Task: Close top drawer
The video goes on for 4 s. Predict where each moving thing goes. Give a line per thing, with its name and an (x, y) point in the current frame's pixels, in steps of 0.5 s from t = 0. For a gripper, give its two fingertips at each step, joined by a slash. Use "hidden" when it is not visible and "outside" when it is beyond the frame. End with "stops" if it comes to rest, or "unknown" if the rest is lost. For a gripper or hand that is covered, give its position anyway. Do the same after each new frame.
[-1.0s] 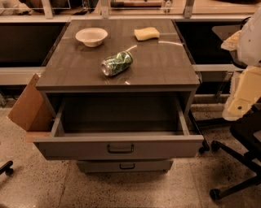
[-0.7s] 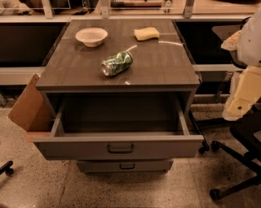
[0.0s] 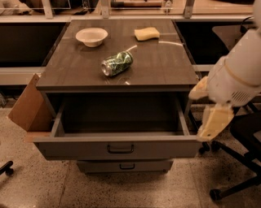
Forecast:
gray drawer with black handle: (120, 127) (120, 127) (120, 127) (120, 127) (120, 127) (120, 125) (120, 120) (120, 116) (121, 111)
robot gripper with yellow fingers: (190, 97)/(199, 139) (179, 132)/(184, 150) (174, 159)/(178, 165) (173, 161)/(176, 167) (169, 158)/(173, 163) (166, 152)/(168, 156) (163, 143)/(165, 148) (159, 135)/(161, 139) (157, 130)/(158, 133)

